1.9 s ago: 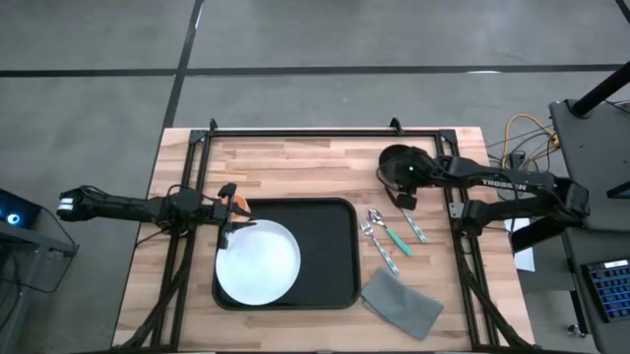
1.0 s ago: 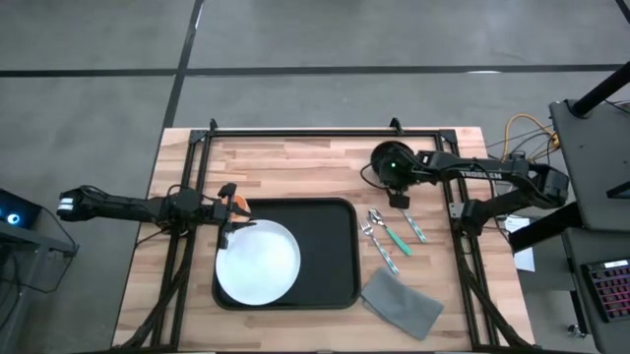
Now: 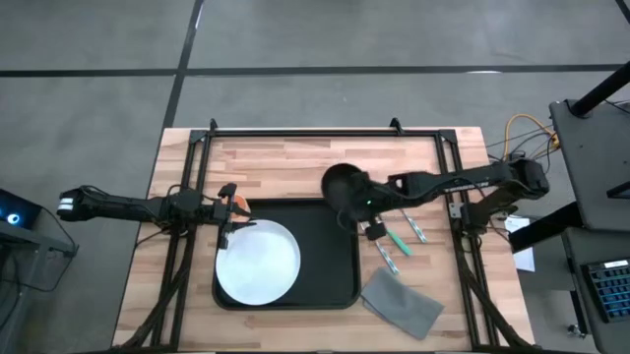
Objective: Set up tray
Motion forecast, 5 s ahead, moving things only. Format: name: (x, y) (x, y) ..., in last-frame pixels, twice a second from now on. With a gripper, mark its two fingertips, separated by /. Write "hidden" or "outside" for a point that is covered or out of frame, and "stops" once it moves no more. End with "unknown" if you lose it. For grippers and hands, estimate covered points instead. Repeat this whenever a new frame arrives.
black bowl: (343, 185) (311, 206) (287, 235) (266, 249) (259, 256) stops
robot's right gripper: (350, 211)/(350, 210) (325, 229)/(325, 229) (306, 254)/(306, 254) (287, 267)/(287, 267) (282, 274)/(282, 274) (281, 273)/(281, 273) (278, 273)/(278, 273) (278, 273)/(278, 273) (279, 272)/(279, 272) (281, 274)/(278, 271) (279, 274)/(274, 270)

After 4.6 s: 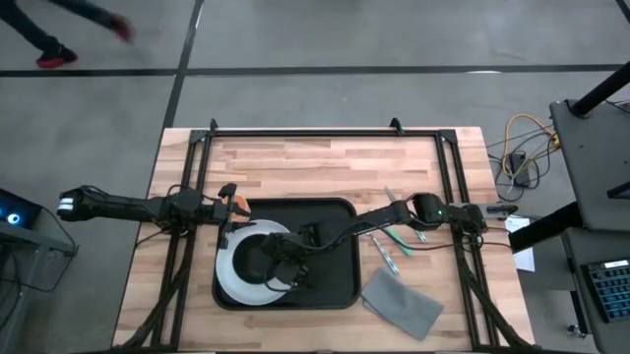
robot's right gripper: (280, 274)/(277, 271) (279, 273)/(274, 269) (283, 271)/(278, 267) (301, 264)/(297, 259) (333, 260)/(330, 254) (346, 268)/(344, 263) (353, 264)/(352, 260) (383, 271)/(382, 268) (399, 278)/(398, 275) (397, 287)/(398, 280) (396, 292)/(397, 286)

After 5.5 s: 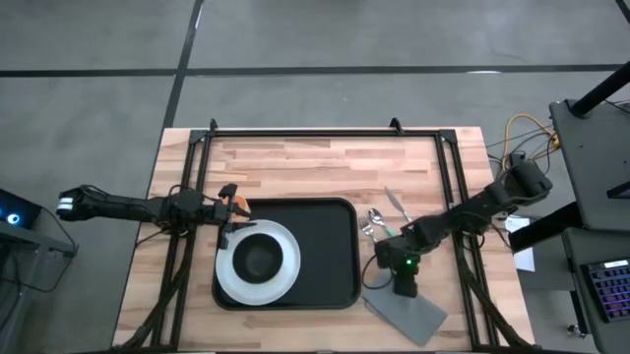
gray cloth napkin: (404, 307) (404, 306) (380, 292) (356, 278) (342, 254) (328, 247) (330, 274) (330, 259) (332, 254) (329, 249) (327, 250)
robot's right gripper: (400, 292)/(400, 291) (397, 295)/(397, 295) (380, 287)/(380, 287) (364, 276)/(364, 276) (349, 252)/(349, 252) (341, 249)/(341, 249) (333, 266)/(333, 266) (338, 241)/(338, 241) (339, 246)/(339, 242) (343, 239)/(342, 226) (338, 253)/(333, 240)

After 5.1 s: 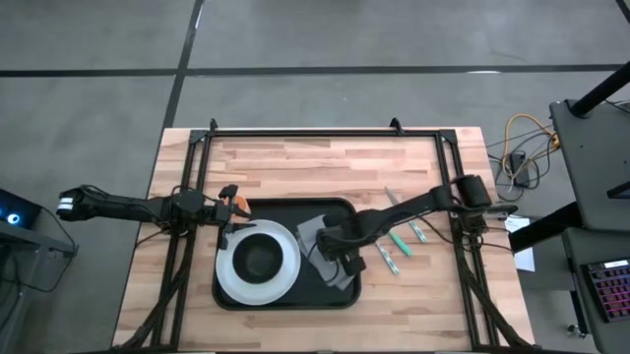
robot's right gripper: (338, 254)/(333, 241) (340, 257)/(341, 244) (335, 251)/(336, 237) (328, 268)/(326, 254) (326, 279)/(323, 265) (333, 277)/(331, 267) (338, 273)/(336, 264) (337, 269)/(337, 269) (336, 270)/(336, 270) (343, 285)/(343, 285) (347, 287)/(347, 287)

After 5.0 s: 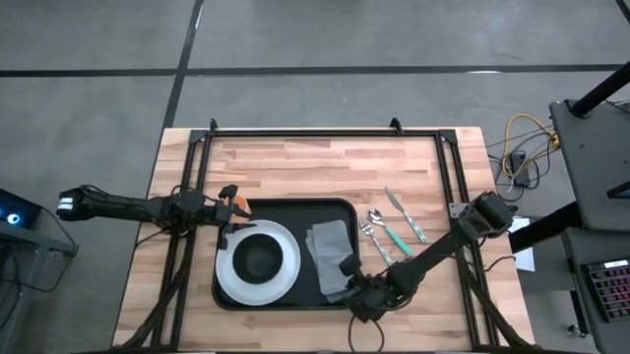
robot's right gripper: (347, 287)/(347, 287) (351, 292)/(351, 292) (353, 294)/(353, 294) (349, 294)/(344, 285) (338, 278)/(333, 267) (331, 273)/(327, 263) (323, 262)/(323, 252) (322, 251)/(322, 241) (324, 250)/(323, 241) (334, 246)/(334, 237) (361, 239)/(364, 231)

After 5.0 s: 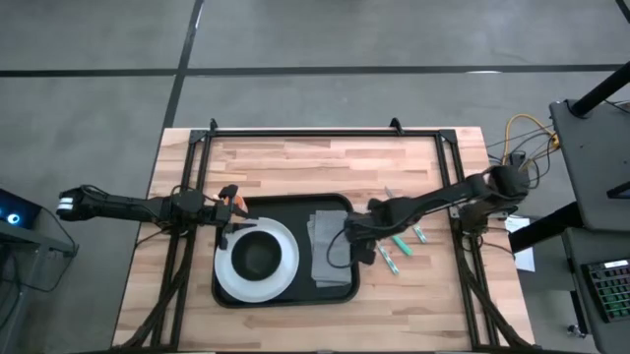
fork with patterned handle: (379, 247) (379, 247) (379, 247) (379, 248) (378, 249) (376, 250) (365, 251) (347, 253) (337, 252) (332, 251) (329, 252)
robot's right gripper: (360, 239)/(362, 232) (370, 241)/(374, 235) (378, 245)/(384, 241) (375, 252)/(381, 248) (375, 255)/(379, 252) (376, 255)/(377, 255) (366, 255)/(366, 254) (349, 255)/(350, 255) (333, 253)/(334, 253) (332, 253)/(333, 253) (328, 255)/(332, 255)

